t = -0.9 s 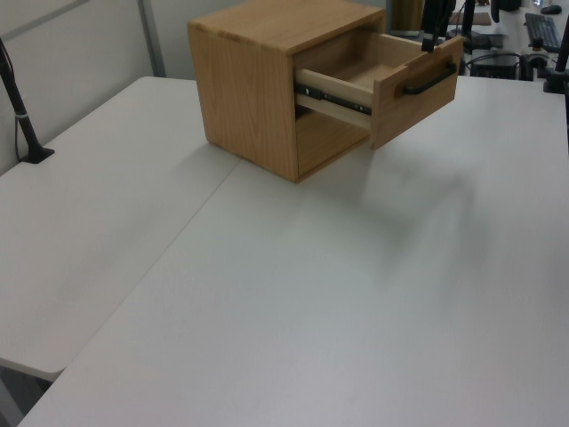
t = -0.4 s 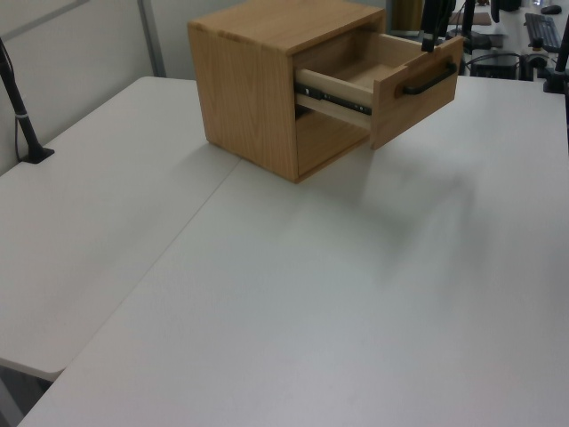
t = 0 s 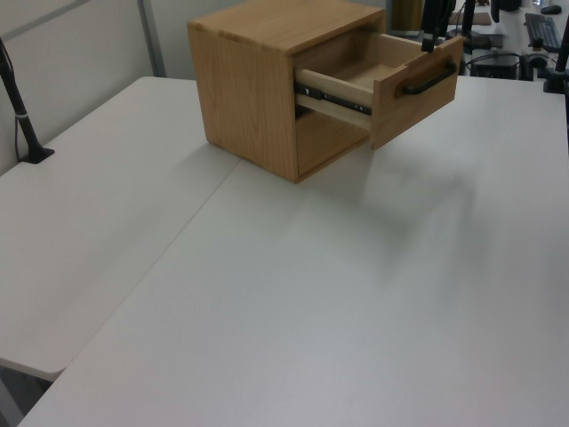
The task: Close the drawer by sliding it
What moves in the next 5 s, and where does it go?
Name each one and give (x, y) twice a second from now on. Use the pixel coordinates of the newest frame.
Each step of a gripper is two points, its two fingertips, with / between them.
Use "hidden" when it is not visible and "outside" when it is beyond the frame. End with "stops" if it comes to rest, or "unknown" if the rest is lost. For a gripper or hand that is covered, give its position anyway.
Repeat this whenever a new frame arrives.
wooden drawer with black handle: (386, 84) (386, 84) (386, 84) (381, 82) (359, 74) (323, 62) (314, 58) stops
gripper: (440, 37)/(427, 51) (448, 41)/(443, 58) (473, 60)/(467, 74) (455, 84)/(454, 84) (412, 80)/(411, 80) (371, 66)/(371, 66) (356, 65)/(356, 65) (397, 52)/(379, 60) (435, 41)/(406, 54) (432, 54)/(414, 70) unknown

